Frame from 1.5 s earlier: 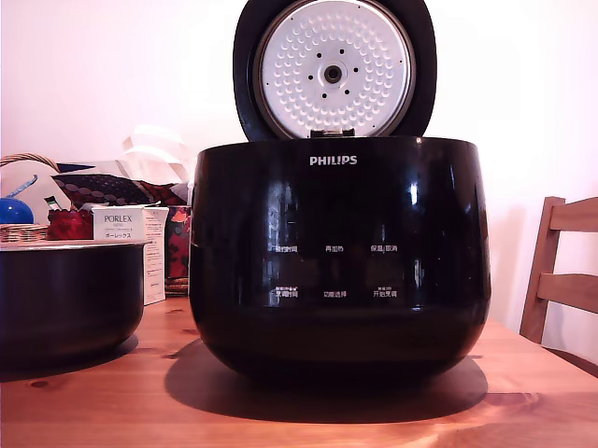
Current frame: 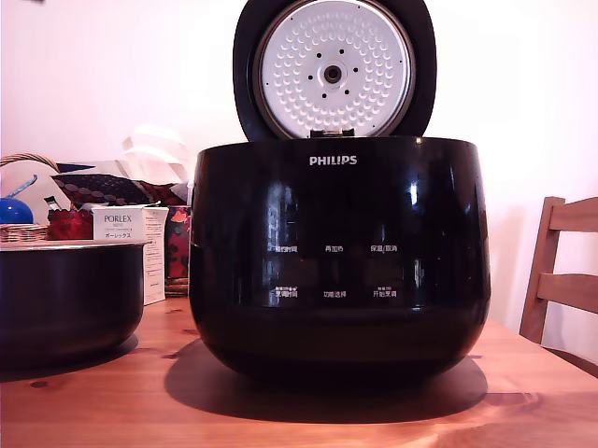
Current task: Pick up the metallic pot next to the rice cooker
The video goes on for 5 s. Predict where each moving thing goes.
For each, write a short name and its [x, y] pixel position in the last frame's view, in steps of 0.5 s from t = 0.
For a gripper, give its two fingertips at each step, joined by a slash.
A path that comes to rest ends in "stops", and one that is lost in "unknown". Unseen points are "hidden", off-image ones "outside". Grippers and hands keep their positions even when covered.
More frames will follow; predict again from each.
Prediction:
dark metallic pot: [62, 301] [62, 301] [62, 301] [62, 301] [62, 301] [62, 301] [59, 303] [53, 305] [47, 305] [45, 291] [43, 272]
black robot gripper: outside outside outside outside [2, 248]/[0, 241] [6, 267]/[0, 263] [3, 263]/[0, 258] [2, 265]/[0, 261] [3, 264]/[0, 262] [2, 247]/[0, 246] [2, 224]/[0, 222]

